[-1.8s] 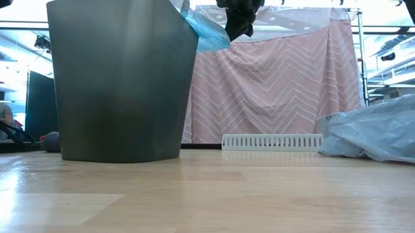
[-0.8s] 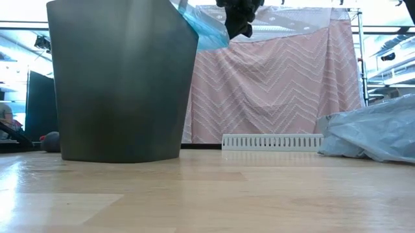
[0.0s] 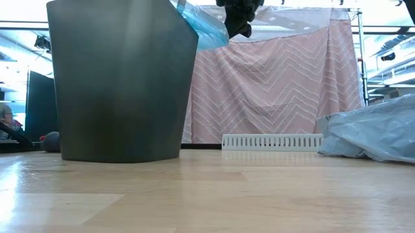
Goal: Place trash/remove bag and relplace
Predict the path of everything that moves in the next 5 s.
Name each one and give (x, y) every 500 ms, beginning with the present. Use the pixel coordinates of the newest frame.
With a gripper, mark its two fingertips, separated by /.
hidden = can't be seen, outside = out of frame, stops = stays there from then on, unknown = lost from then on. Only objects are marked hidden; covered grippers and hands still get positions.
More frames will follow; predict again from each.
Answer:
blue drawstring trash bag: (143, 63) (143, 63) (143, 54) (143, 37) (146, 22) (150, 11) (153, 3) (154, 2) (154, 1) (148, 8) (150, 12)
robot's right gripper: (220, 41)/(220, 41) (220, 41)/(220, 41) (216, 37)/(216, 37) outside outside outside outside outside outside outside outside

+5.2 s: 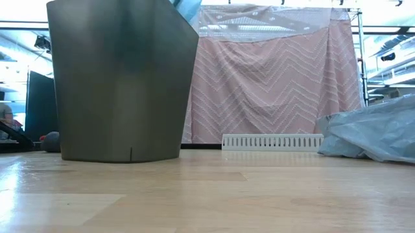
blue drawstring trash bag: (150, 13) (153, 18) (150, 24) (141, 34) (141, 36) (141, 38) (141, 38) (143, 34) (150, 15) (154, 6) (160, 7)

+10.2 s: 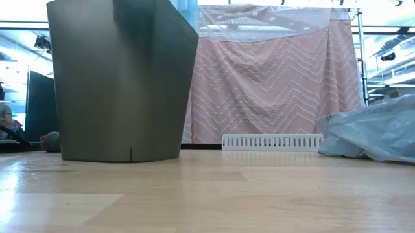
blue drawstring trash bag: (157, 6) (156, 8) (157, 10) (156, 11) (154, 14) (154, 17) (153, 20) (152, 23) (153, 22) (153, 20) (155, 15)

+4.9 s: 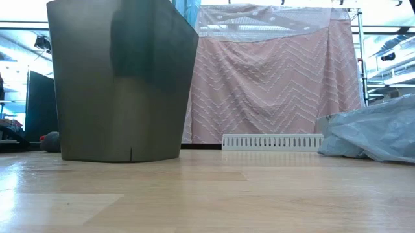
blue drawstring trash bag: (155, 17) (154, 3) (162, 2) (187, 1) (230, 9) (250, 73) (255, 96) (258, 108) (260, 104) (263, 92) (267, 82)
robot's left gripper: outside outside outside outside outside outside (228, 28)/(228, 28) (220, 80)/(220, 80) (220, 76)/(222, 72) (197, 68)/(200, 61) (204, 42)/(207, 33)
robot's right gripper: outside outside outside outside outside outside (234, 41)/(234, 41) (249, 86)/(249, 86) (244, 73)/(244, 74) (254, 47)/(254, 50) (261, 20)/(259, 27)

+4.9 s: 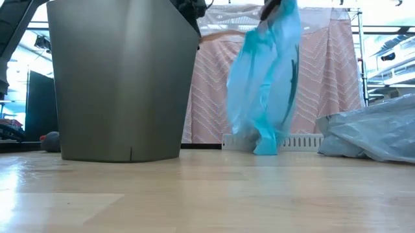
blue drawstring trash bag: (265, 81) (279, 89) (293, 97) (293, 99) (288, 101) (281, 104) (267, 106) (274, 102) (309, 109) stops
robot's left gripper: (197, 49)/(199, 41) (230, 38)/(232, 26) (237, 26)/(238, 12) outside (285, 28)/(292, 17) (264, 66)/(272, 59) (228, 94)/(236, 88) (218, 45)/(222, 35) outside outside outside
robot's right gripper: (260, 22)/(259, 28) (264, 44)/(260, 51) (279, 37)/(276, 42) (270, 37)/(269, 42) (259, 33)/(261, 39) (263, 18)/(264, 25) outside/(275, 9) (350, 50)/(354, 58) outside outside outside

